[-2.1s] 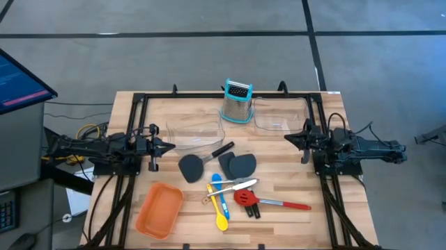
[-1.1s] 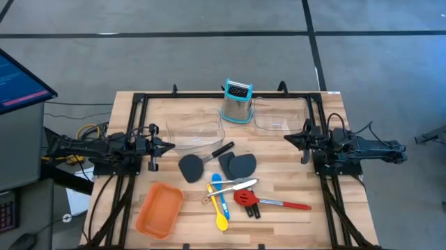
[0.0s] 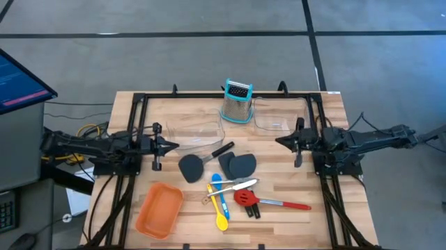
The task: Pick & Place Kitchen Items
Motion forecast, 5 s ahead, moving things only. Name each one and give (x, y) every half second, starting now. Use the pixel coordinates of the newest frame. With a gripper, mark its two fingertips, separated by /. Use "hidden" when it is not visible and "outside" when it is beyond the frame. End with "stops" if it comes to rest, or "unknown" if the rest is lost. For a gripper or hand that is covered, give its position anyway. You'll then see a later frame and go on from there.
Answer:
red slotted spoon: (269, 201) (269, 201) (269, 201) (269, 201) (269, 201) (269, 201) (269, 201) (269, 196) (269, 188) (269, 181) (285, 158)
robot's right gripper: (275, 140)/(275, 140) (269, 155)/(269, 155) (264, 162)/(264, 162) (271, 182)/(271, 182) (272, 199)/(272, 198) (271, 206)/(272, 194) (269, 207)/(270, 197) (269, 204)/(269, 200) (269, 204)/(269, 201) (267, 182)/(267, 179) (279, 158)/(281, 155)

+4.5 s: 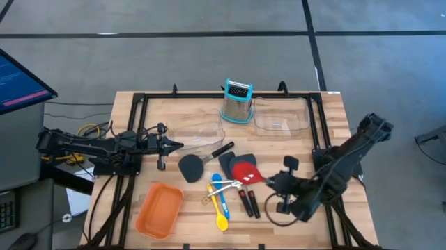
red slotted spoon: (269, 181) (285, 158) (292, 126) (289, 102) (273, 90) (276, 93) (279, 96) (279, 100) (278, 105) (276, 108) (276, 109)
robot's right gripper: (267, 182)/(267, 179) (279, 158)/(281, 155) (289, 116)/(292, 113) (281, 99)/(284, 98) (273, 87)/(275, 85) (272, 91)/(274, 89) (277, 96)/(280, 94) (275, 101)/(277, 99) (278, 107)/(280, 105) (274, 111)/(280, 104) (270, 110)/(276, 102)

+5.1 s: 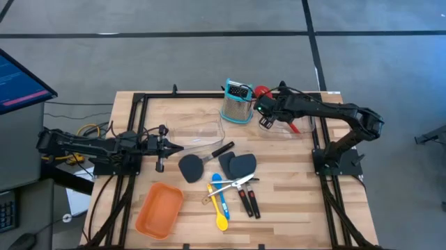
robot's left gripper: (184, 149)/(184, 149) (184, 149)/(184, 149) (184, 149)/(184, 149) (184, 149)/(184, 149) (184, 149)/(184, 149) (184, 148)/(184, 149) (184, 151)/(184, 151) (205, 162)/(205, 162) (219, 181)/(219, 181) (227, 196)/(227, 196) (225, 181)/(226, 182)
robot's right gripper: (269, 109)/(276, 101) (271, 124)/(272, 122) (257, 140)/(257, 140) (259, 146)/(259, 146) (262, 145)/(262, 145) (271, 144)/(271, 144) (278, 140)/(278, 140) stops

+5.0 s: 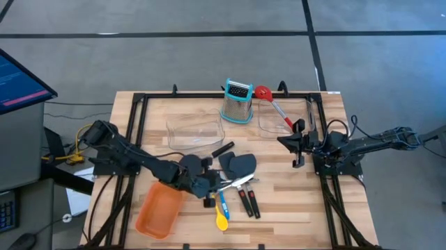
robot's left gripper: (225, 181)/(226, 182) (227, 183)/(227, 187) (239, 196)/(239, 200) (239, 194)/(239, 196) (234, 186)/(234, 190) (229, 183)/(230, 190) (227, 184)/(228, 191) (225, 185)/(226, 192) (227, 185)/(228, 191) (228, 185)/(229, 189) (228, 186)/(228, 186)

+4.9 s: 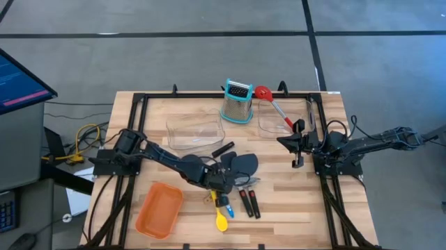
silver table knife: (232, 185) (234, 177) (206, 172) (183, 182) (180, 192) (182, 197) (185, 201) (189, 180) (179, 190) (172, 199) (169, 203)
robot's left gripper: (228, 187)/(228, 188) (232, 177)/(232, 177) (201, 167)/(201, 167) (185, 187)/(185, 188) (179, 198)/(179, 198) (175, 208)/(175, 208) (183, 206)/(183, 206) (183, 186)/(183, 186) (171, 196)/(171, 196) (167, 206)/(167, 206) (164, 208)/(164, 209)

